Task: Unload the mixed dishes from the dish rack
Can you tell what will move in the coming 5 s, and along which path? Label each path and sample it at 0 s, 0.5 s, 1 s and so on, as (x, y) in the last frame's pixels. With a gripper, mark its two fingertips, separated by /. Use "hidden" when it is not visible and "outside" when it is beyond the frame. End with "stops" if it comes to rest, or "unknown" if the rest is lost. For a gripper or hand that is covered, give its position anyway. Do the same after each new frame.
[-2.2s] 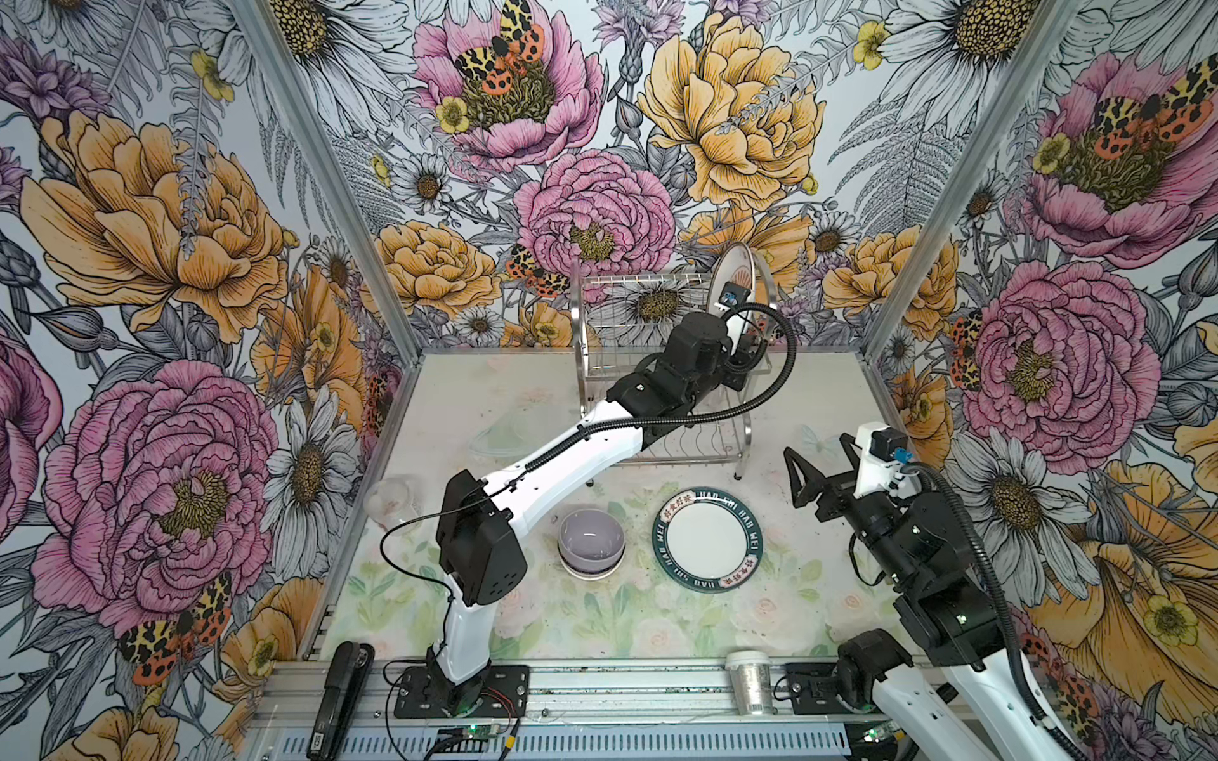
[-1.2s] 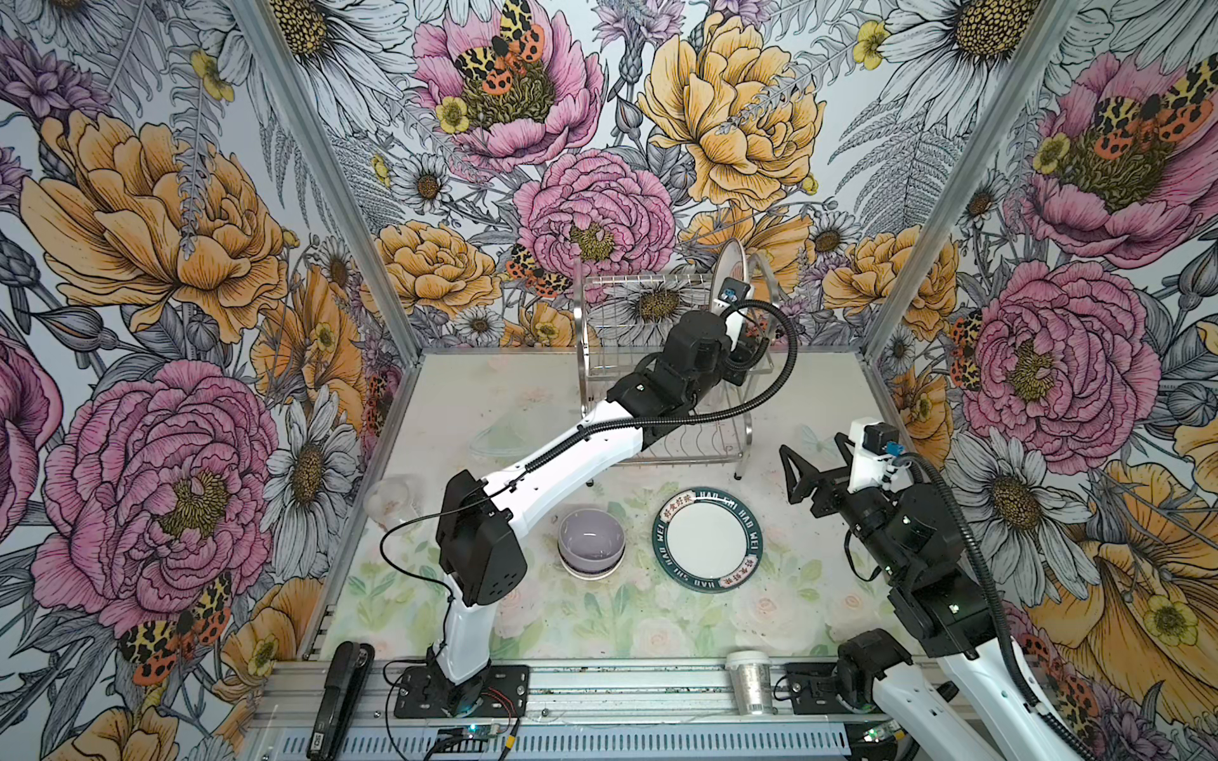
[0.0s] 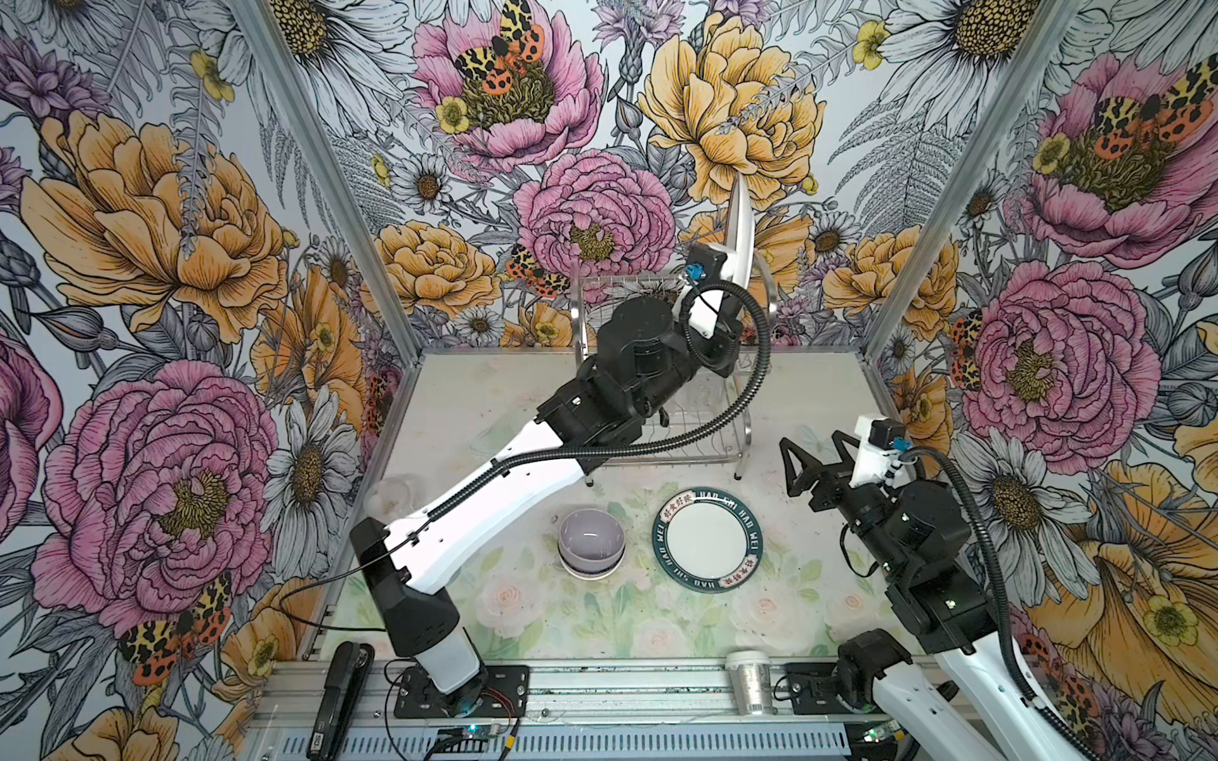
white plate with orange sunburst: (738, 234) (717, 317) (684, 425) (660, 474) (662, 486) (668, 488) (674, 488) (685, 476) (714, 498) (716, 522) (716, 535)
robot's left gripper: (740, 291)/(745, 294) (698, 367)/(701, 372) (657, 488)/(659, 493) (630, 528)/(629, 532) (640, 525)/(639, 528) (643, 529)/(642, 532) (647, 529)/(646, 532) (644, 494)/(644, 542) (610, 456)/(646, 514) (593, 470)/(633, 519) (597, 476)/(635, 521)
robot's right gripper: (781, 441)/(831, 434) (779, 437)/(822, 439) (763, 432)/(793, 445) (747, 448)/(768, 460) (716, 471)/(731, 480) (710, 480)/(718, 486) (710, 485)/(711, 486) (727, 474)/(728, 475) (753, 501)/(755, 502) (755, 522)/(757, 523) (751, 537)/(752, 538)

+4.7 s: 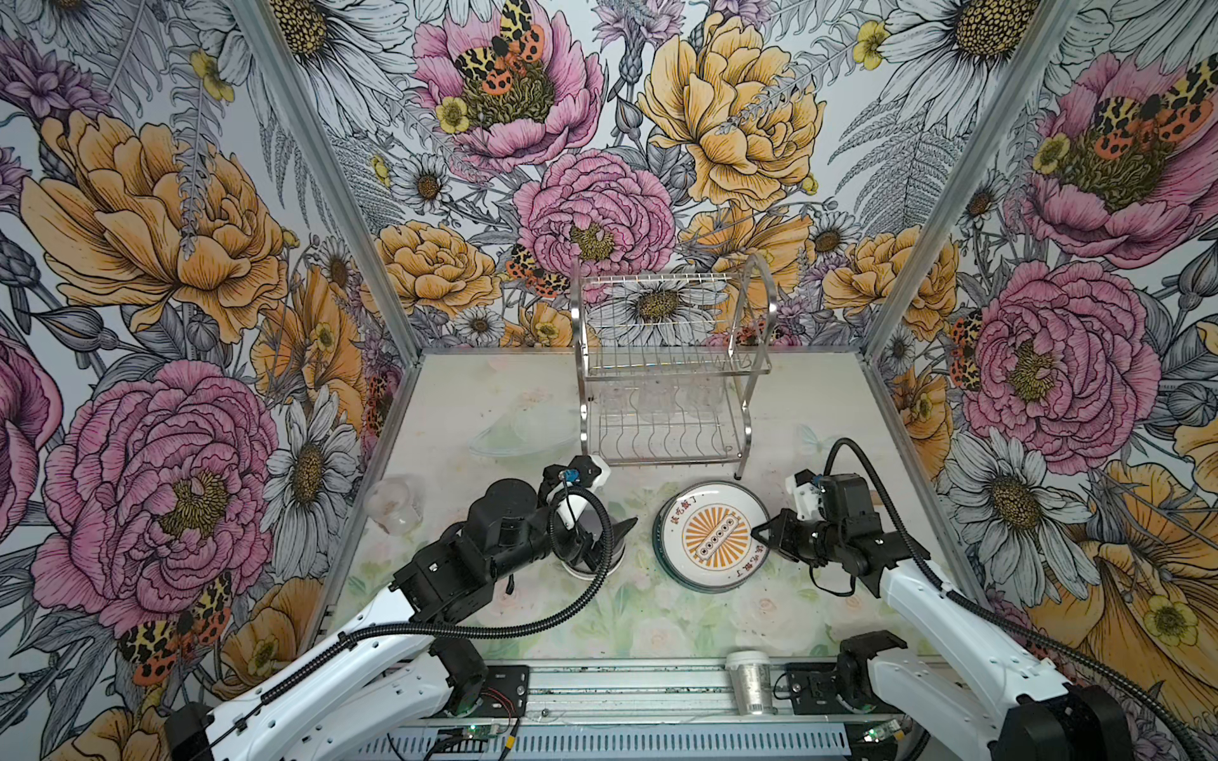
robot's left gripper: (595, 474)/(634, 520) (597, 476)/(635, 520) (595, 474)/(634, 519) (594, 474)/(633, 518) (594, 474)/(633, 518) (593, 473)/(633, 517) (584, 467)/(627, 506) (549, 458)/(600, 478) (548, 452)/(597, 462) (562, 446)/(596, 450) (571, 447)/(590, 449)
robot's right gripper: (753, 533)/(755, 534) (748, 536)/(754, 539) (744, 536)/(756, 542) (743, 531)/(761, 541) (751, 533)/(772, 543) (747, 529)/(768, 538) (740, 523)/(764, 530) (760, 493)/(797, 492) (740, 485)/(783, 473) (712, 475)/(753, 453) (689, 478)/(728, 450)

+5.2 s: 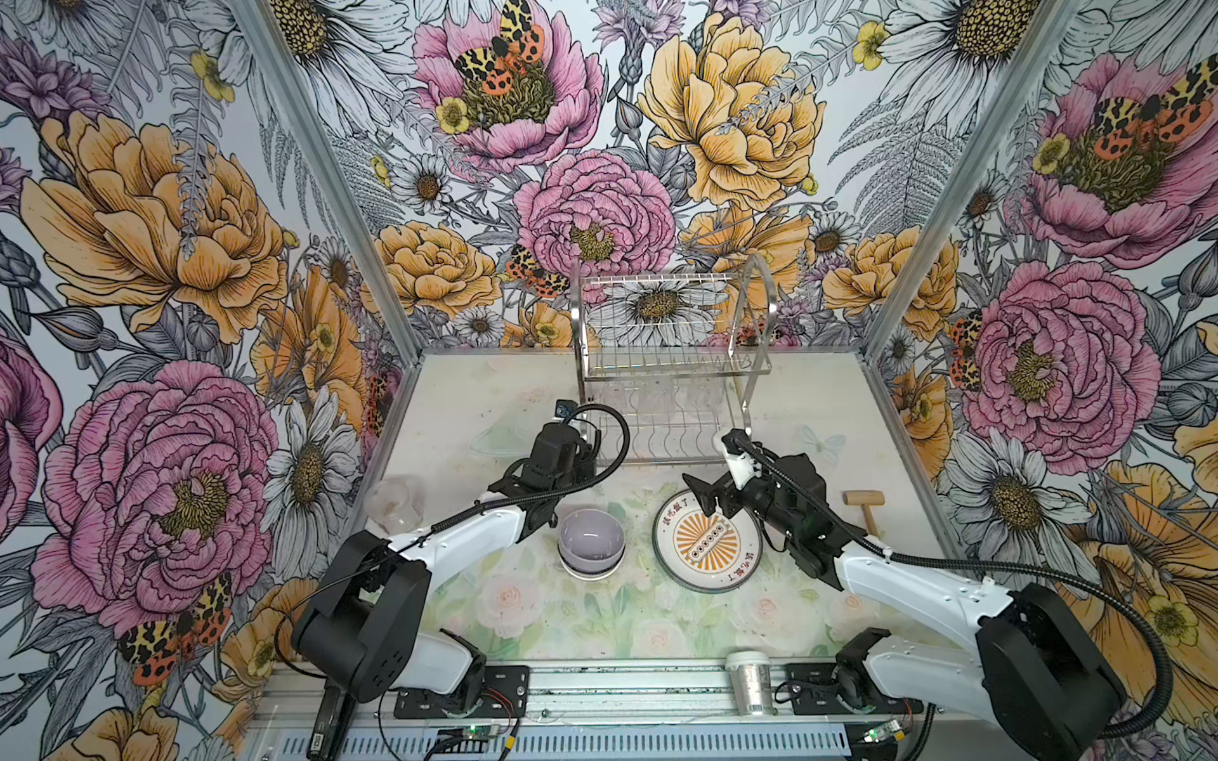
robot's right gripper: (684, 475)/(721, 445) (665, 462)/(699, 430) (660, 457)/(695, 423) (658, 454)/(690, 420) (652, 433)/(683, 398) (647, 423)/(676, 389) (645, 408)/(674, 374) (641, 407)/(666, 371) (639, 412)/(662, 378) stops

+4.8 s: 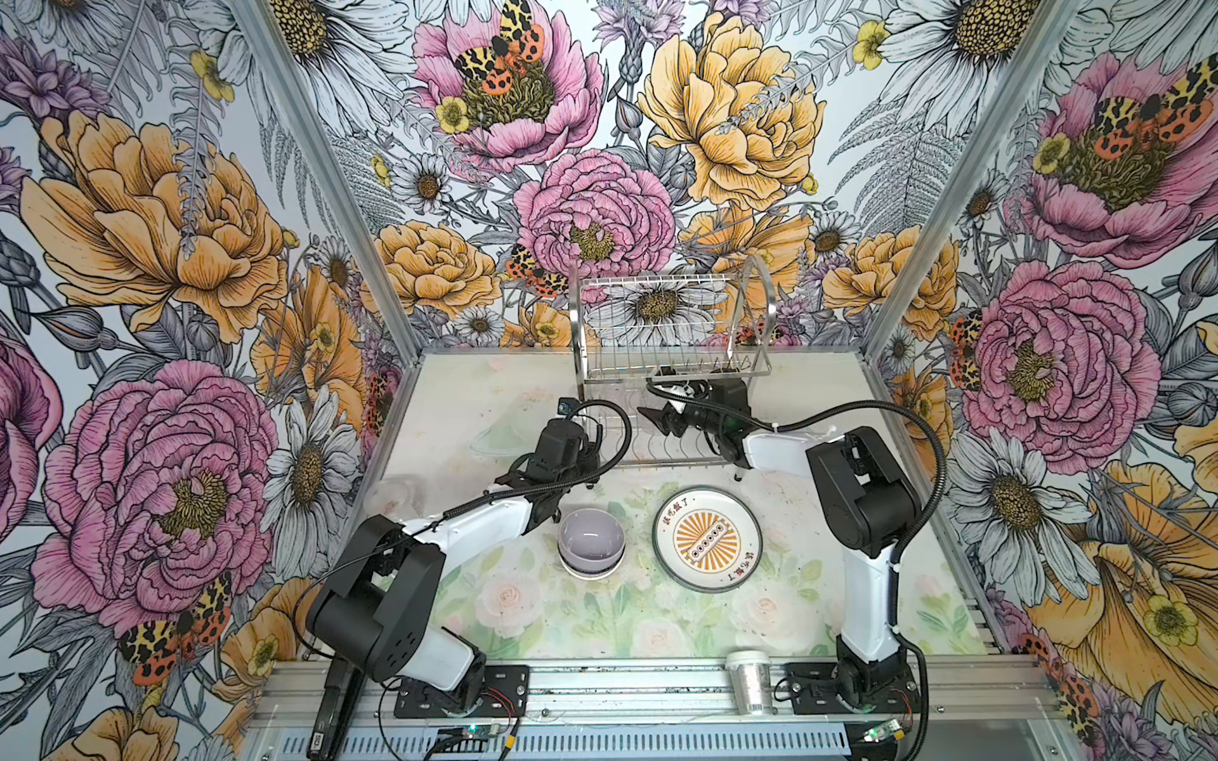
clear plastic cup: (649, 403) (648, 409) (648, 417) (647, 424) (655, 441) (671, 450) (684, 456) (681, 460) (681, 460) (681, 460) (671, 465)
robot's left gripper: (585, 447)/(592, 447) (586, 447)/(598, 447) (579, 441)/(620, 444) (568, 430)/(616, 432) (551, 441)/(601, 442) (538, 458)/(587, 460) (599, 470)/(637, 477) (648, 466)/(677, 471) (678, 459)/(696, 462) (689, 460)/(692, 461) (691, 461)/(694, 462)
robot's right gripper: (641, 407)/(659, 382) (642, 409)/(660, 386) (646, 409)/(666, 389) (640, 419)/(661, 399) (646, 434)/(668, 415) (672, 429)/(694, 423) (700, 422)/(711, 437) (692, 429)/(701, 447) stops

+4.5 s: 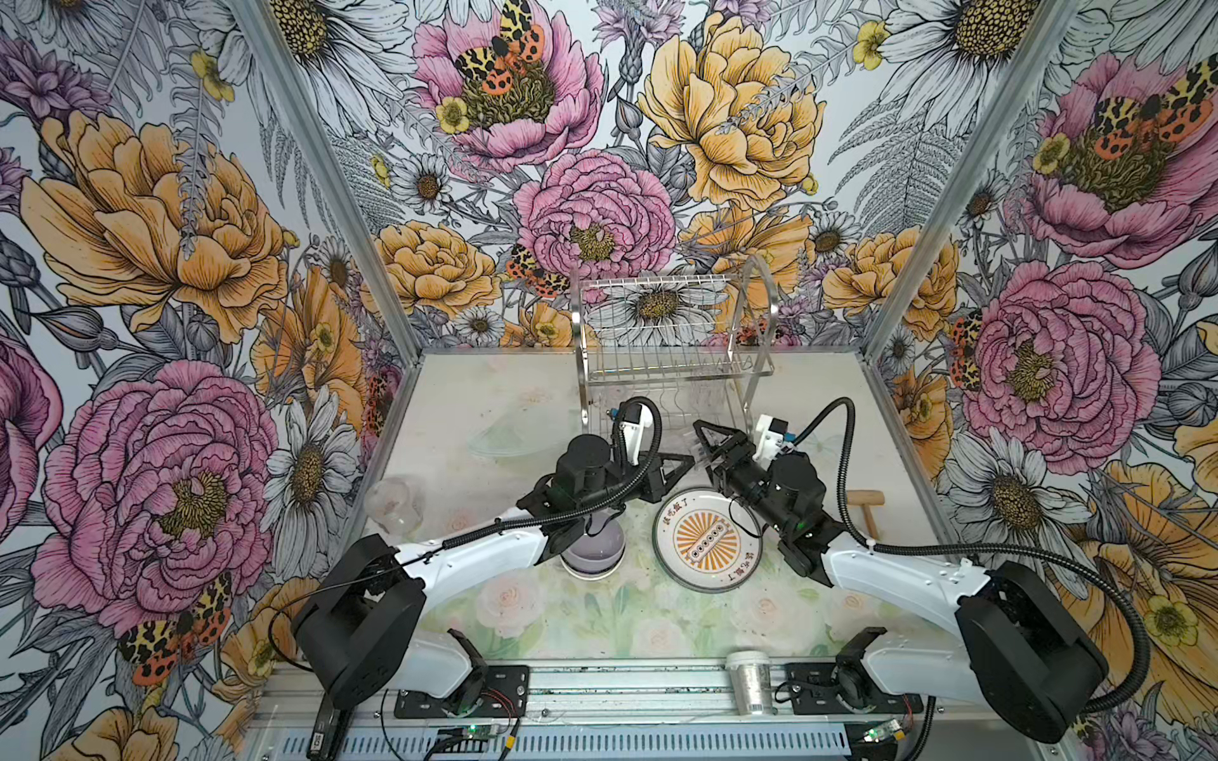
clear plastic cup: (681, 460) (671, 465) (660, 470) hidden hidden hidden (459, 436) (456, 440) (454, 445) (453, 445) hidden
robot's left gripper: (689, 460)/(692, 461) (691, 461)/(694, 462) (669, 466)/(672, 466) (596, 440)/(600, 441) (506, 421)/(511, 421) (481, 436)/(485, 435) (469, 441)/(473, 441) (468, 450)/(472, 450) (470, 446)/(473, 446) (466, 446)/(478, 446) (450, 424)/(488, 423)
robot's right gripper: (696, 424)/(698, 444) (696, 424)/(697, 445) (702, 420)/(720, 440) (678, 443)/(713, 424) (645, 488)/(678, 444) (631, 503)/(661, 455) stops

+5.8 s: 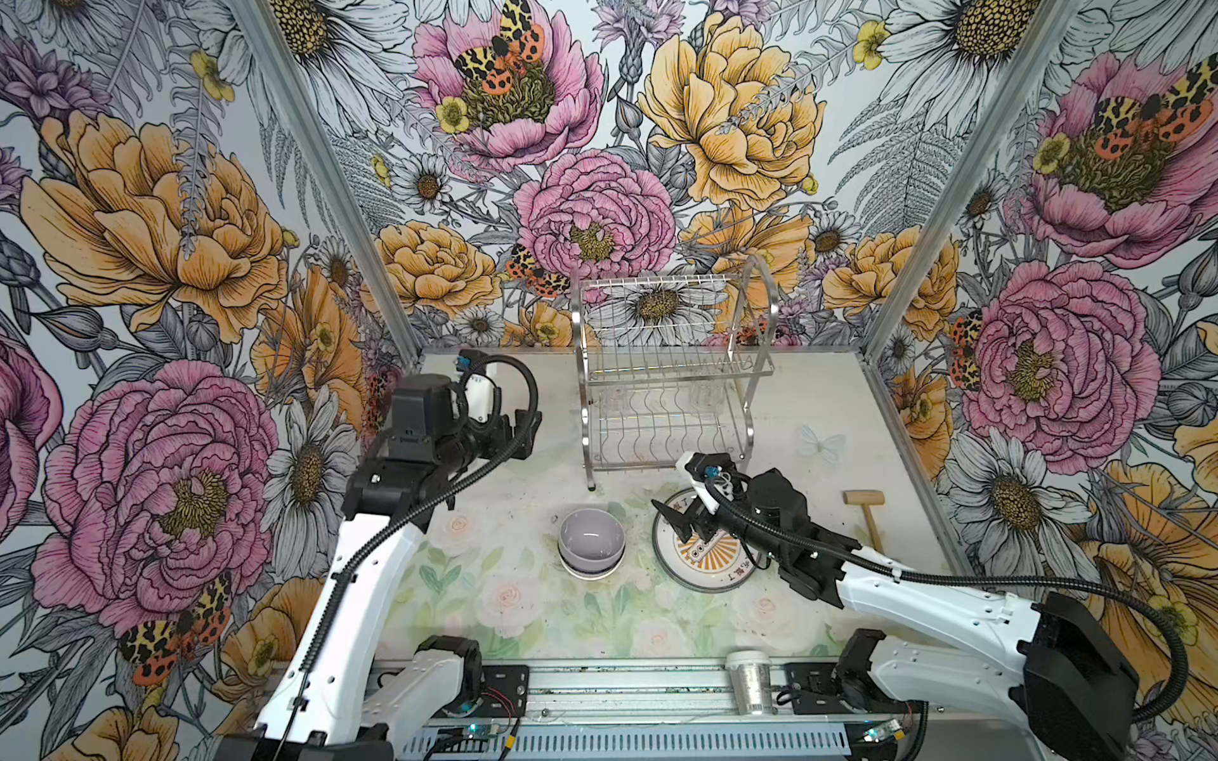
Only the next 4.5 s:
robot's left gripper: (487, 409)/(539, 416) (530, 457)/(577, 476) (559, 451)/(594, 466) (576, 447)/(603, 458) (584, 448)/(602, 455) stops
robot's right gripper: (654, 500)/(689, 458) (667, 491)/(702, 452) (653, 469)/(684, 432) (643, 459)/(671, 422) (635, 445)/(661, 408) (626, 431)/(648, 392) (618, 420)/(639, 382) (608, 414)/(625, 376) (607, 413)/(618, 383) (605, 407)/(614, 387)

